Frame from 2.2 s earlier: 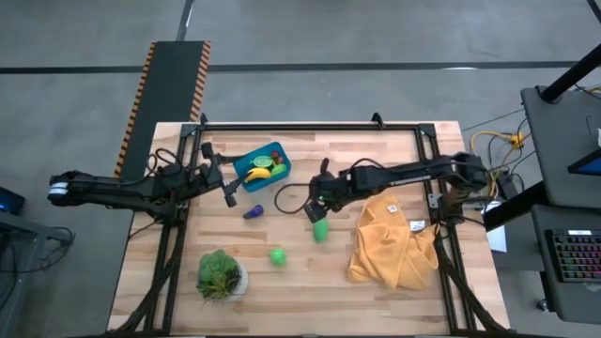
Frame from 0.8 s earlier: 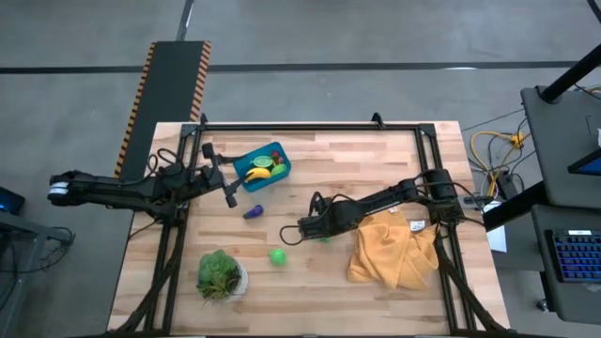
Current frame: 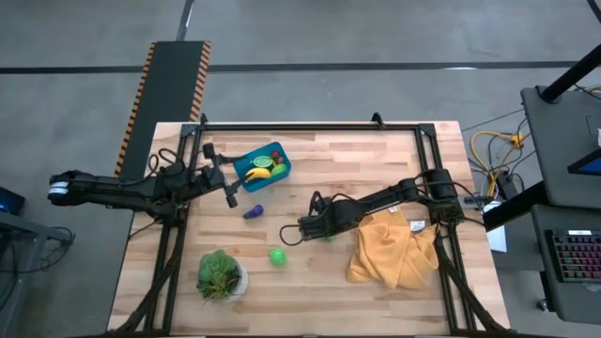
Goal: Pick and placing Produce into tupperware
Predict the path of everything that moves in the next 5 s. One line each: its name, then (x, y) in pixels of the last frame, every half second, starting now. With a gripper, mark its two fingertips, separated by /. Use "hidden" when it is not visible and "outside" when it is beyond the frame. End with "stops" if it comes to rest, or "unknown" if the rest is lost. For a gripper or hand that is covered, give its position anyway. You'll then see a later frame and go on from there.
green toy cucumber: (325, 229) (324, 229) (317, 221) (298, 194) (283, 170) (277, 156) (275, 148) (274, 144) (274, 149) (273, 153) (271, 159)
robot's left gripper: (246, 154)/(252, 168) (246, 155)/(252, 169) (246, 154)/(252, 168) (245, 154)/(252, 168) (234, 146)/(241, 160) (216, 140)/(225, 152) (210, 138)/(220, 150) stops
robot's right gripper: (318, 229)/(329, 226) (317, 228)/(328, 224) (309, 221)/(320, 215) (292, 195)/(301, 187) (284, 175)/(291, 165) (274, 161)/(279, 152) (268, 146)/(274, 139) (265, 153)/(271, 146) (266, 157)/(272, 149) stops

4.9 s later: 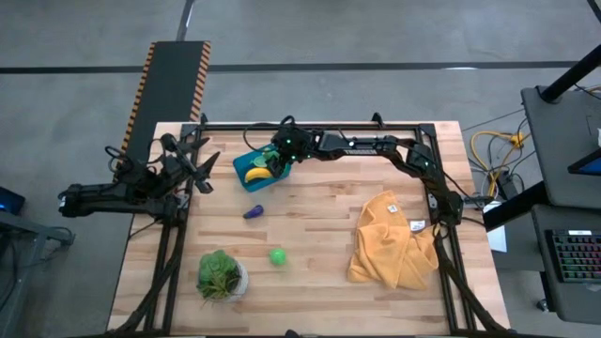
green toy cucumber: (272, 157) (268, 170) stops
robot's right gripper: (266, 161)/(272, 153) (264, 164)/(272, 154) (258, 174)/(260, 162) (259, 181)/(256, 166) (288, 178)/(287, 164) (324, 194)/(322, 178) (317, 225)/(311, 205) (289, 243)/(291, 220) (268, 261)/(274, 242) (271, 259)/(281, 241) (275, 263)/(281, 243)

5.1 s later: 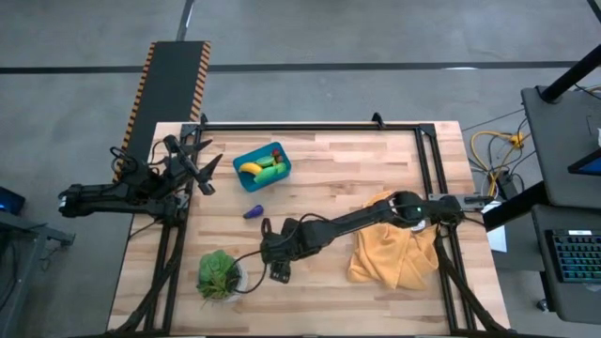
round green toy fruit: hidden (277, 256) (277, 256) (278, 257) (278, 257) (278, 257) (278, 256) hidden hidden hidden (277, 208)
robot's right gripper: (275, 262)/(280, 243) (277, 261)/(281, 242) (276, 263)/(280, 244) (276, 266)/(280, 247) (276, 266)/(279, 247) (276, 266)/(280, 248) (276, 263)/(279, 250) (274, 261)/(277, 248) (269, 254)/(271, 241) (262, 238)/(264, 223) (265, 226)/(265, 210)

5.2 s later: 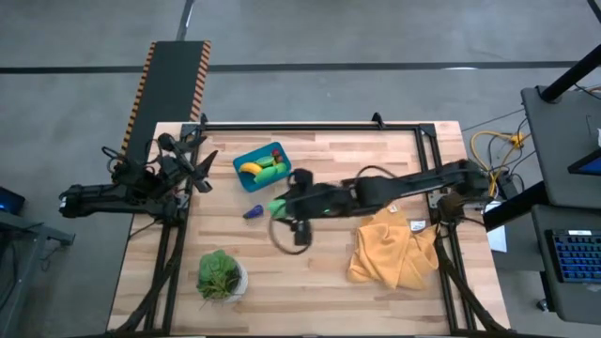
round green toy fruit: (277, 208) (279, 186) (282, 164) (283, 147) (277, 149) (272, 151) (269, 159) (268, 164) stops
robot's left gripper: (208, 137)/(218, 149) (206, 135)/(216, 147) (200, 131)/(211, 143) (196, 128)/(207, 140) stops
robot's right gripper: (275, 218)/(275, 201) (307, 198)/(307, 183) (301, 166)/(303, 155) (274, 152)/(277, 142) (267, 154)/(270, 146) (268, 158)/(273, 150) (267, 161)/(272, 152) (265, 161)/(267, 152) (260, 174)/(258, 161) (273, 178)/(269, 164) (278, 189)/(273, 170)

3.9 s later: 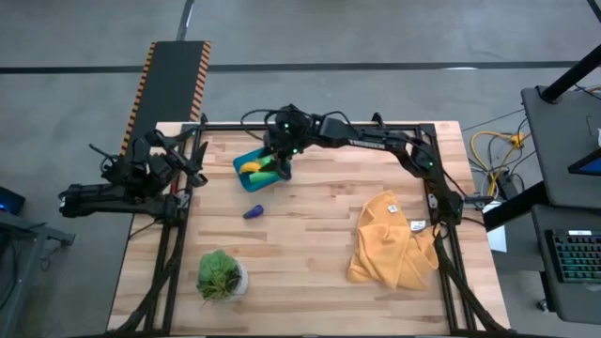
robot's right gripper: (260, 169)/(259, 157) (267, 177)/(263, 163) (280, 185)/(276, 169) (274, 190)/(270, 166) (263, 210)/(257, 188) (258, 219)/(251, 200) (258, 222)/(251, 203) (258, 225)/(251, 206) (258, 225)/(251, 205) (256, 222)/(251, 207) (255, 219)/(252, 209)

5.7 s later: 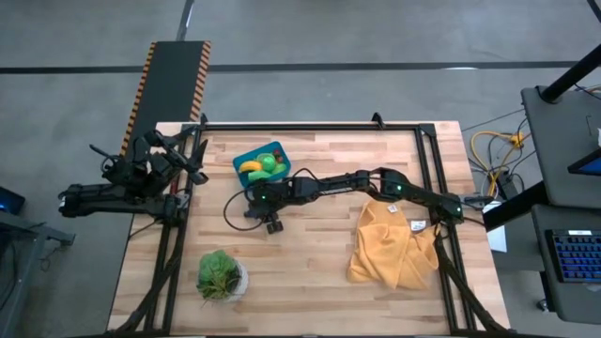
purple toy eggplant: (254, 212) (252, 211) (244, 196) (252, 161) (262, 148) (266, 151) stops
robot's right gripper: (255, 217)/(253, 209) (254, 216)/(252, 209) (244, 204)/(242, 196) (250, 164)/(250, 157) (260, 154)/(262, 147) (263, 156)/(264, 149) (264, 158)/(265, 149) (254, 148)/(255, 137) (260, 137)/(257, 128) (258, 126)/(258, 117) (287, 123)/(289, 116)

